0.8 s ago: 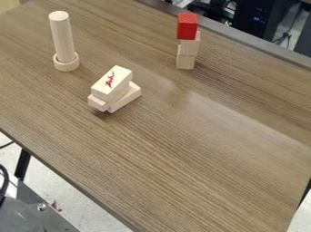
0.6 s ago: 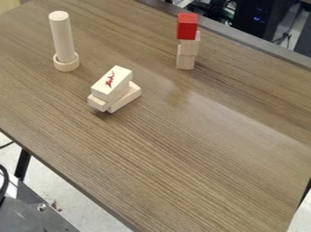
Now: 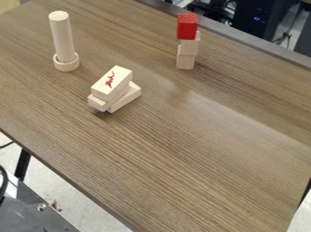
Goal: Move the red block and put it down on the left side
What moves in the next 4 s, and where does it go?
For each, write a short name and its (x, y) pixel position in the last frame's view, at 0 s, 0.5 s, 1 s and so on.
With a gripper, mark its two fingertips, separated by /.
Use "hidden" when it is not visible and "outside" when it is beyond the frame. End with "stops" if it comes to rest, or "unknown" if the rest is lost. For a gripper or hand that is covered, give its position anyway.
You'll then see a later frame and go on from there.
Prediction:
red cube block: (187, 26) (187, 26) (187, 26) (184, 25) (180, 18) (182, 12) (215, 18) (230, 64) (232, 78)
black robot gripper: outside (164, 14)/(201, 21) (163, 20)/(200, 26) (165, 27)/(196, 32) (164, 23)/(191, 27) (169, 19)/(194, 21) (202, 22)/(226, 28) (217, 66)/(239, 75) (217, 77)/(242, 88)

